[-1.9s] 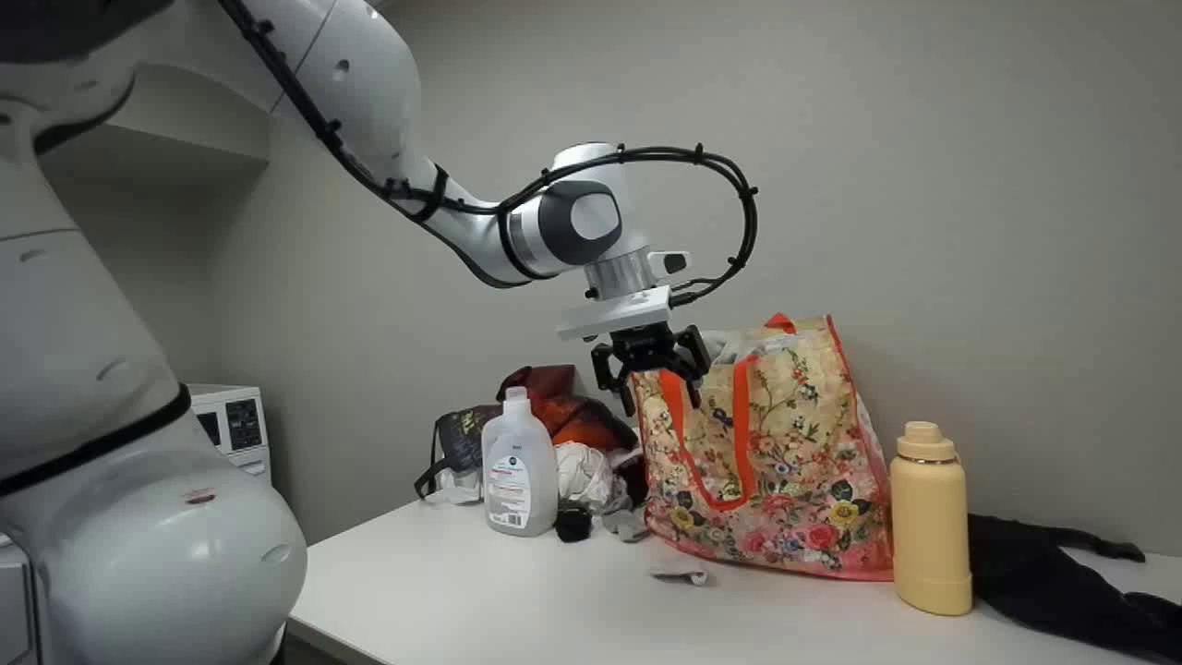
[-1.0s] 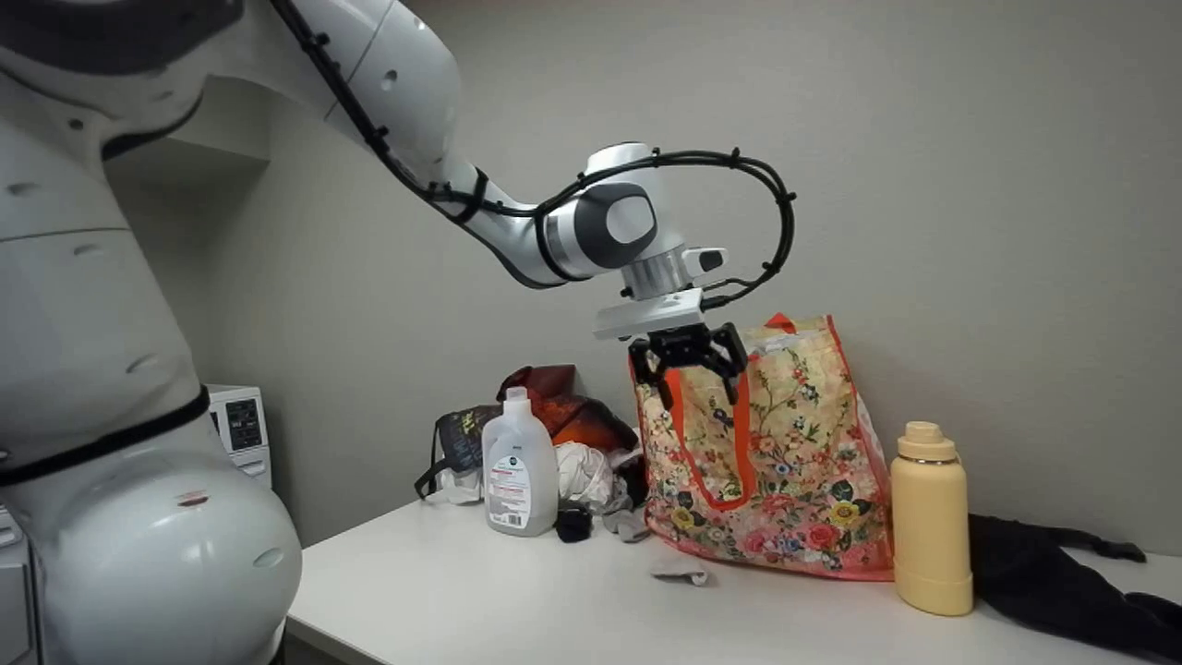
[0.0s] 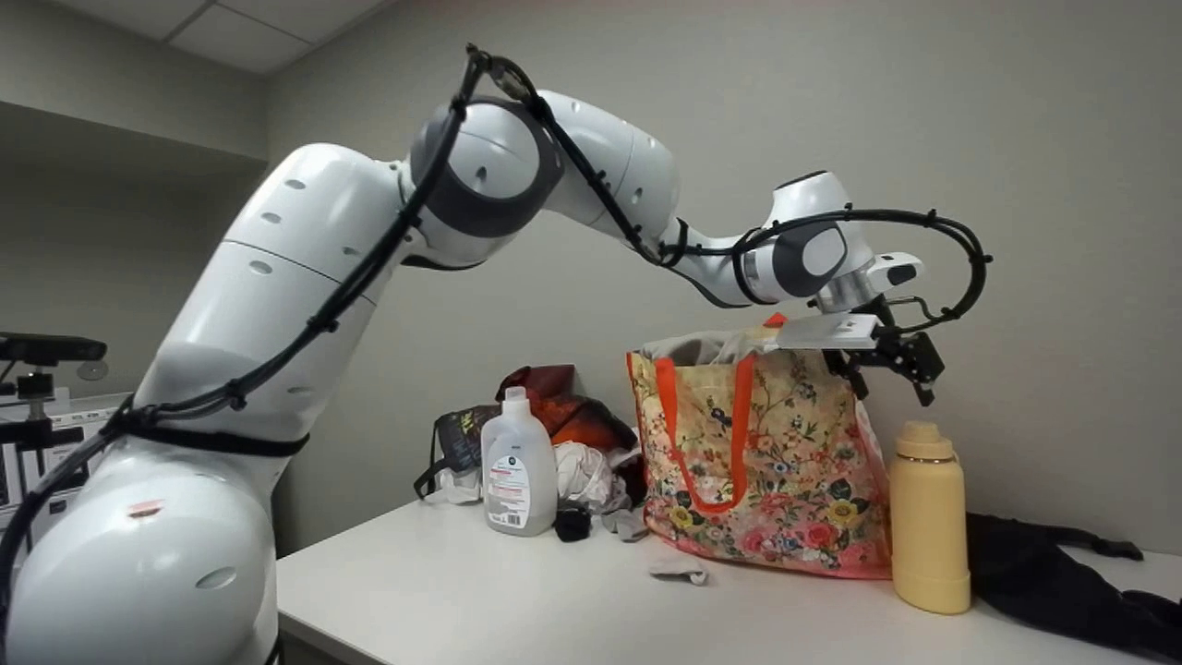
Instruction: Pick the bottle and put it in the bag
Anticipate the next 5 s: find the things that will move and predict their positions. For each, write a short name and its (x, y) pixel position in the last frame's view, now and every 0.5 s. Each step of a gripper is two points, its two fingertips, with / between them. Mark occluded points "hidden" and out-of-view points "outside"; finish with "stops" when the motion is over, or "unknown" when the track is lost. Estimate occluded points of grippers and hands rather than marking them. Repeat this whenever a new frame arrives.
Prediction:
gripper: (925, 400)/(864, 396) (950, 412)/(890, 405) (953, 428)/(893, 417) (938, 430)/(882, 416) (931, 444)/(891, 433) (931, 439)/(905, 432) (923, 426)/(912, 423) (923, 384)/(912, 383) (949, 394)/(904, 386) (960, 423)/(902, 410) (958, 442)/(900, 428)

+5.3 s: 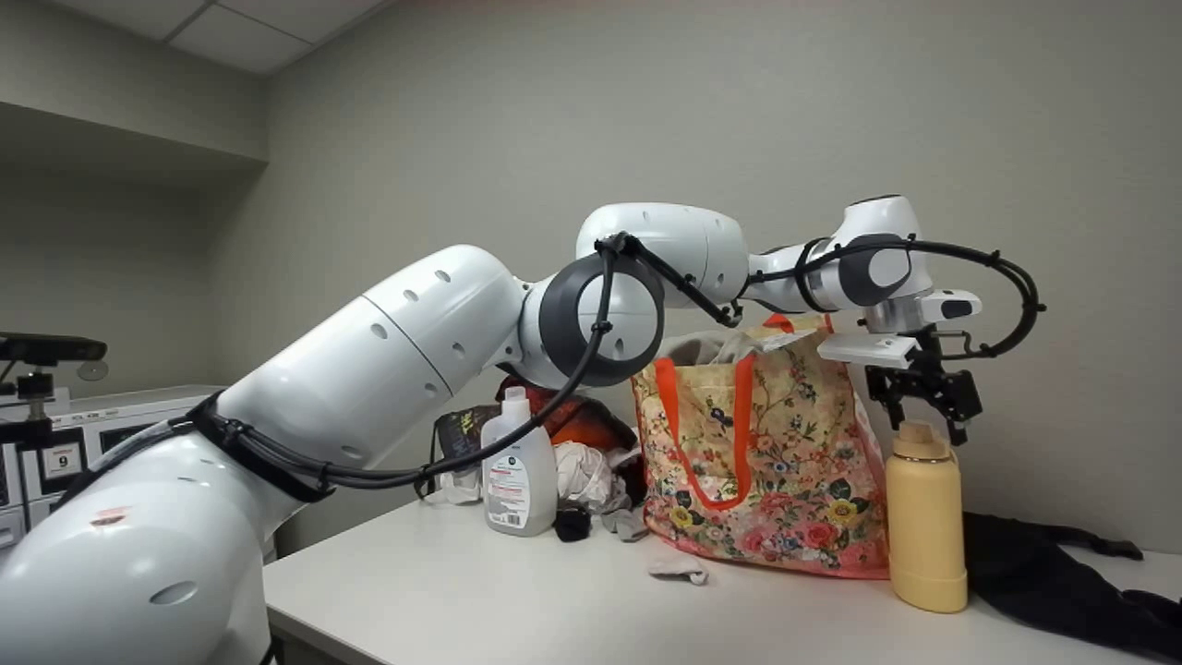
yellow water bottle: (923, 519) (925, 519) (927, 519) (909, 481) (906, 392) (854, 293) (788, 224) (766, 238) (760, 285) (763, 309) (766, 327)
gripper: (958, 442)/(901, 428) (944, 440)/(915, 432) (940, 439)/(912, 432) (920, 406)/(893, 401) (921, 313)/(893, 314) (867, 204)/(843, 211) (800, 137)/(781, 142) (778, 159)/(762, 161) (774, 221)/(759, 219) (768, 254)/(754, 251) (786, 271)/(771, 267)

